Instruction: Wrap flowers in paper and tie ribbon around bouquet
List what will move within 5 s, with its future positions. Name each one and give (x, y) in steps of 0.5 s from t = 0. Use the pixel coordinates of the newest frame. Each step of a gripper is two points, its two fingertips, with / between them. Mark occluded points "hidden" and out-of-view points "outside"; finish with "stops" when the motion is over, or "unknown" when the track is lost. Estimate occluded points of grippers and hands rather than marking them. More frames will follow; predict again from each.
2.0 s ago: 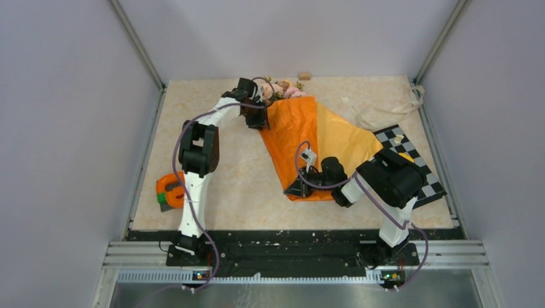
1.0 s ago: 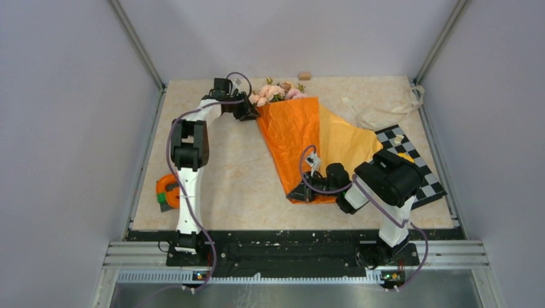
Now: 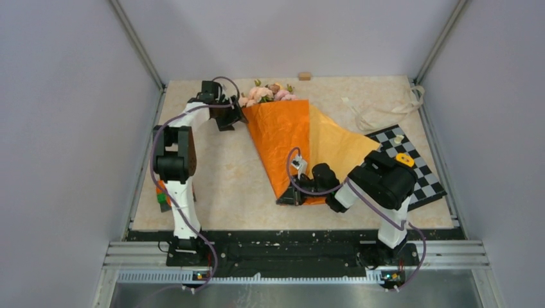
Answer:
orange wrapping paper: (307, 152) (306, 152) (304, 152) (304, 152) (304, 152) (301, 151) stops
robot's left gripper: (235, 128)/(248, 121) (262, 135)/(271, 133) (291, 165)/(297, 165) (297, 175)/(303, 176) (298, 176)/(303, 176) (299, 176)/(304, 177) (299, 178)/(305, 179) (297, 182)/(305, 184) (299, 194)/(305, 198) (301, 197)/(306, 201) (301, 203)/(303, 204)
robot's right gripper: (276, 201)/(276, 201) (278, 180)/(280, 179) (328, 171)/(349, 174) (341, 176)/(359, 184) (331, 173)/(342, 176) (320, 167)/(320, 167) (311, 155)/(311, 155) (318, 162)/(318, 162) (322, 167)/(322, 167) stops

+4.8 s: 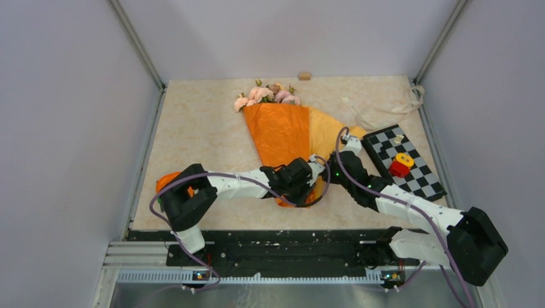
orange wrapping paper: (298, 149) (298, 149) (298, 149) (295, 149) (290, 148) (284, 149) stops
robot's left gripper: (301, 200)/(304, 203) (303, 204)/(304, 205) (305, 195)/(311, 200) (265, 164)/(276, 163) (268, 170)/(273, 169) (270, 171)/(275, 170) (257, 160)/(272, 152) (258, 144)/(273, 137) (263, 142)/(263, 142) (263, 146)/(263, 146) (263, 152)/(263, 152)
robot's right gripper: (321, 168)/(321, 168) (321, 167)/(322, 167) (319, 165)/(319, 165) (317, 166)/(317, 166) (306, 159)/(306, 159) (282, 167)/(282, 167) (280, 172)/(281, 172) (275, 173)/(279, 171) (272, 174)/(281, 168) (283, 169)/(284, 168) (291, 193)/(292, 192)

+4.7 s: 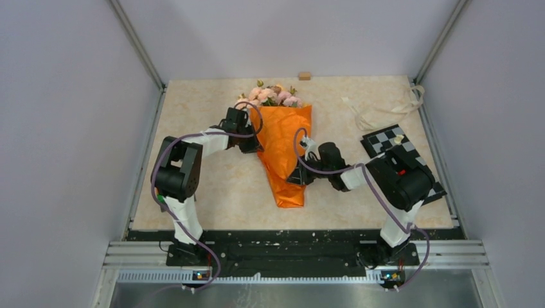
pink flower bunch: (269, 98) (270, 99) (272, 100) (272, 101) (271, 102) (270, 102) (269, 101) (265, 99) stops
robot's left gripper: (262, 149)/(262, 149) (263, 152)/(263, 152) (261, 153)/(264, 152) (246, 146)/(262, 141) (294, 188)/(299, 191) (294, 205)/(294, 205) (294, 204)/(294, 204) (294, 202)/(294, 202) (293, 201)/(293, 201) (292, 200)/(292, 200) (285, 205)/(286, 205)
robot's right gripper: (286, 181)/(287, 180) (293, 206)/(294, 205) (300, 211)/(301, 210) (298, 181)/(307, 177) (300, 172)/(308, 171) (298, 173)/(305, 173) (304, 154)/(308, 155) (305, 129)/(305, 129) (303, 117)/(310, 119) (303, 113)/(304, 113) (307, 120)/(307, 120)

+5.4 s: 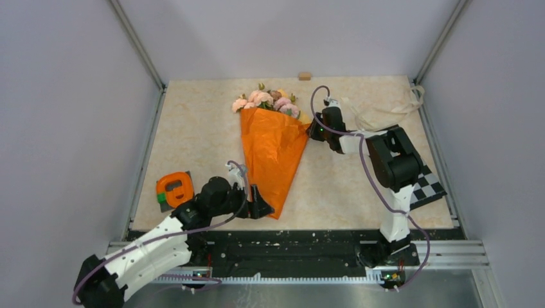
orange wrapping paper: (272, 157) (271, 157) (274, 158) (278, 158) (280, 158) stops
robot's left gripper: (257, 208)/(273, 209) (241, 200)/(262, 193) (254, 190)/(259, 189) (272, 194)/(272, 194) (274, 192)/(274, 192) (275, 192)/(275, 192) (275, 191)/(275, 191) (268, 193)/(283, 187) (258, 182)/(278, 179) (241, 171)/(263, 167) (228, 169)/(251, 162)
robot's right gripper: (307, 131)/(310, 132) (303, 128)/(317, 131) (315, 130)/(332, 133) (333, 149)/(354, 154) (294, 185)/(299, 184) (286, 197)/(288, 197) (294, 220)/(295, 219) (291, 194)/(301, 188) (310, 166)/(334, 162) (343, 111)/(366, 116) (338, 100)/(356, 96)

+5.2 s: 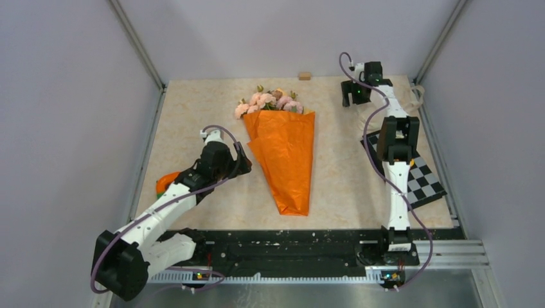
cream ribbon: (386, 110) (385, 111) (384, 111) (359, 122) (326, 136) (300, 147) (298, 149) (294, 150) (290, 155) stops
robot's left gripper: (228, 170)/(249, 163) (228, 171)/(249, 164) (225, 173)/(247, 166) (242, 165)/(261, 162) (264, 148)/(275, 157) (274, 143)/(284, 153) (265, 133)/(280, 144) (272, 132)/(272, 132) (233, 142)/(233, 142) (229, 149)/(229, 149) (228, 150)/(228, 150)
robot's right gripper: (342, 107)/(358, 103) (340, 116)/(348, 113) (336, 117)/(336, 117) (303, 95)/(303, 94) (264, 116)/(264, 116) (252, 123)/(252, 123) (248, 123)/(248, 122) (250, 117)/(258, 110) (315, 132)/(337, 125) (313, 139)/(328, 132) (325, 139)/(331, 137)

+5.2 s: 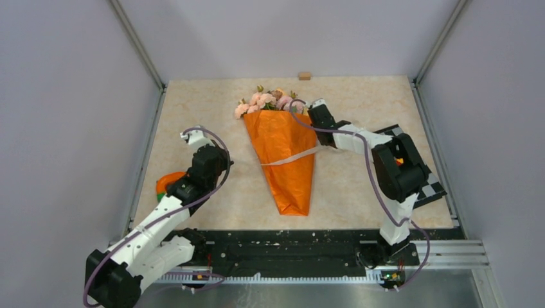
cream ribbon: (290, 158) (303, 131) (298, 126) (290, 141) (277, 153) (276, 156) stops
robot's left gripper: (226, 151)/(226, 151) (174, 133)/(174, 133) (145, 139)/(145, 139) (146, 144)/(146, 144) (143, 165)/(156, 143) (166, 140)/(182, 121) (243, 156)/(256, 145) (254, 146)/(265, 137) (257, 139)/(265, 133) (263, 133)/(264, 132) (264, 125)/(264, 125)
robot's right gripper: (331, 137)/(331, 136) (401, 104)/(401, 104) (394, 115)/(394, 115) (381, 122)/(383, 121) (347, 147)/(367, 145) (338, 134)/(358, 134) (310, 138)/(328, 141) (295, 135)/(311, 137) (282, 134)/(296, 135) (283, 134)/(286, 134) (277, 127)/(277, 127)

